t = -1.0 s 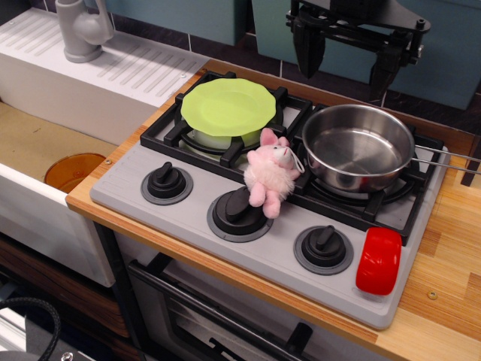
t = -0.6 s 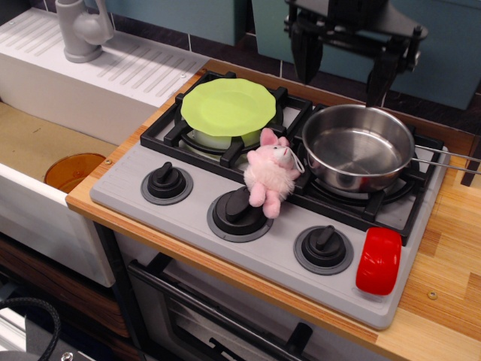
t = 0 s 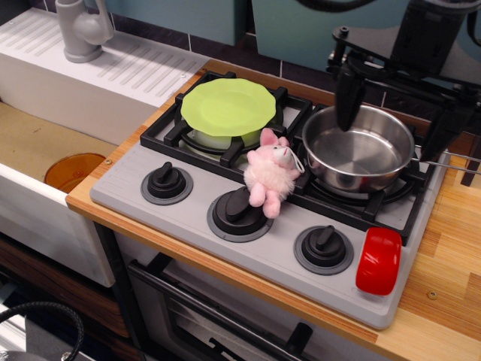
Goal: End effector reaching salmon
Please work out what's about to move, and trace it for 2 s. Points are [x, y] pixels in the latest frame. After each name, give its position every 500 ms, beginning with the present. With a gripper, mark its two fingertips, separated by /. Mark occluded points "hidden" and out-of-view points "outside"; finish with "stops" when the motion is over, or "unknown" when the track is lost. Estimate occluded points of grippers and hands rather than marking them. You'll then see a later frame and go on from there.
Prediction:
black robot gripper: [344, 130]/[425, 160] [366, 169]/[453, 200] [362, 205]/[441, 234] [347, 232]/[422, 261] [348, 255]/[419, 282]

